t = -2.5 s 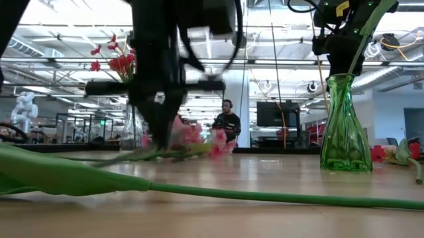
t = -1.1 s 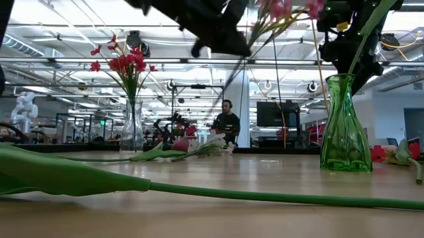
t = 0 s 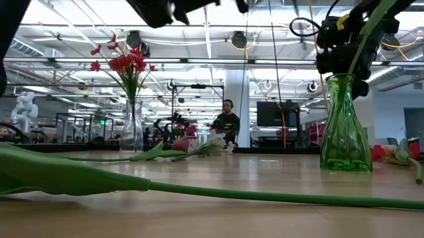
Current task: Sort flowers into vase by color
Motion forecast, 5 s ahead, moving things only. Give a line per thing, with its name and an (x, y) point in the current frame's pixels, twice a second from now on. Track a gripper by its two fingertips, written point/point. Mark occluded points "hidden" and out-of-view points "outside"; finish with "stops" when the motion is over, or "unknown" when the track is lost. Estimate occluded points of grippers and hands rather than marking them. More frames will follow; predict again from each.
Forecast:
pink flower bunch: hidden (335, 30) (337, 43) (336, 50) (333, 51) (330, 52) stops
robot's left gripper: outside outside (342, 9)/(343, 7) (336, 41)/(343, 33) (314, 43)/(324, 30) (249, 26)/(254, 16) (185, 75)/(188, 71) (156, 89)/(159, 85) (152, 110)/(158, 106) (155, 118)/(161, 114) (158, 116)/(164, 112)
robot's right gripper: (334, 105)/(337, 111) (341, 108)/(342, 113) (345, 108)/(346, 114) (347, 108)/(348, 114) (346, 108)/(349, 114) (345, 109)/(351, 114) (354, 105)/(366, 110) (368, 94)/(383, 100) (366, 96)/(382, 101) (362, 97)/(377, 101) (383, 85)/(398, 90)

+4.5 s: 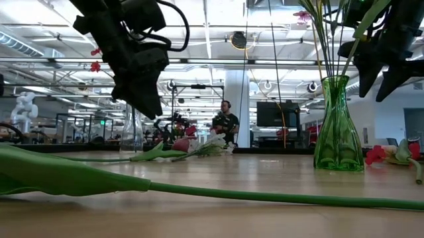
red flower bunch: (401, 154) (401, 154) (401, 154) (401, 154) (401, 154) (401, 154) (401, 154) (402, 155) (405, 146) (401, 81) (392, 34)
pink tulip: (404, 157) (404, 157) (404, 157) (404, 157) (404, 157) (404, 157) (404, 157) (404, 157) (394, 156) stops
robot's right gripper: (363, 97)/(378, 101) (382, 87)/(398, 91) (421, 76)/outside outside outside outside outside outside outside outside outside

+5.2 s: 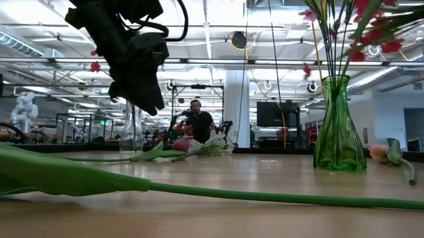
red flower bunch: (386, 28) (349, 17) (315, 7) hidden hidden hidden hidden hidden (208, 21) (189, 24) (170, 28)
robot's left gripper: (156, 114)/(162, 108) (156, 114)/(162, 108) (156, 114)/(161, 108) (154, 108)/(157, 102) (166, 96)/(172, 87) (180, 70)/(186, 58) (155, 24)/(156, 7) (131, 14)/outside (128, 7)/outside outside outside
robot's right gripper: outside (386, 9)/(386, 10) outside outside outside outside outside outside (207, 37)/(207, 37) (178, 41)/(178, 41) (162, 28)/(162, 28)

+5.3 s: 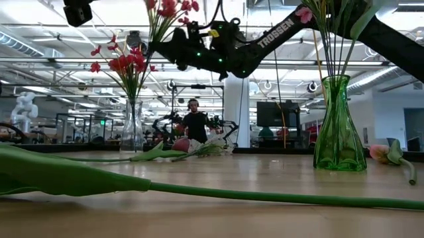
red flower bunch: (159, 30) (153, 53) (146, 81) stops
clear glass vase: (132, 128) (136, 128) (142, 128) (142, 128) (142, 128) (142, 128) (142, 128) (142, 128) hidden (142, 128) (142, 128)
dark red tulip: (142, 154) (142, 154) (142, 154) (142, 154) (142, 154) (142, 154) (142, 154) (143, 154) (144, 152) (136, 92) (130, 50)
robot's left gripper: outside outside (110, 1)/outside (110, 5)/outside (119, 18)/(118, 1) (135, 41)/(137, 29) (166, 68)/(172, 57) (157, 127)/(169, 122) (141, 164)/(148, 165) (171, 86)/(171, 86) (132, 25)/(132, 25)
robot's right gripper: (150, 42)/(150, 42) (145, 68)/(145, 69) (143, 80)/(147, 82) (159, 70)/(165, 76) (218, 43)/(223, 52) (293, 55)/(297, 61) (327, 74)/(333, 81) (354, 96)/(360, 100) (352, 94)/(357, 99) stops

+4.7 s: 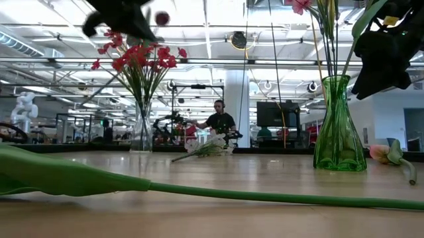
dark red tulip: (131, 56) (130, 46) (145, 33) (158, 25) (157, 33) (159, 30) (149, 30) (144, 41) (141, 42) (144, 40) (144, 65)
robot's left gripper: (155, 41)/(155, 41) (136, 34)/(136, 34) (181, 5)/(181, 5) (156, 1)/(156, 1) (159, 16)/(159, 16) outside outside (147, 25)/(147, 25) (143, 24)/(144, 24) (144, 18)/(144, 18) (150, 50)/(150, 50)

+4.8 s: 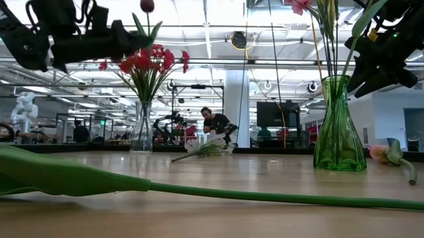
dark red tulip: (147, 56) (139, 78) (138, 84) (139, 85) (143, 86) (145, 84) (145, 82) (146, 82) (149, 82) stops
robot's left gripper: (152, 38)/(152, 38) (143, 63)/(143, 63) (142, 72)/(144, 70) (145, 72)/(149, 67) (144, 84)/(149, 81) (132, 78)/(136, 73) (133, 61)/(137, 52) (141, 66)/(146, 56) (184, 83)/(194, 74) (222, 68)/(235, 59) (220, 50)/(232, 42)

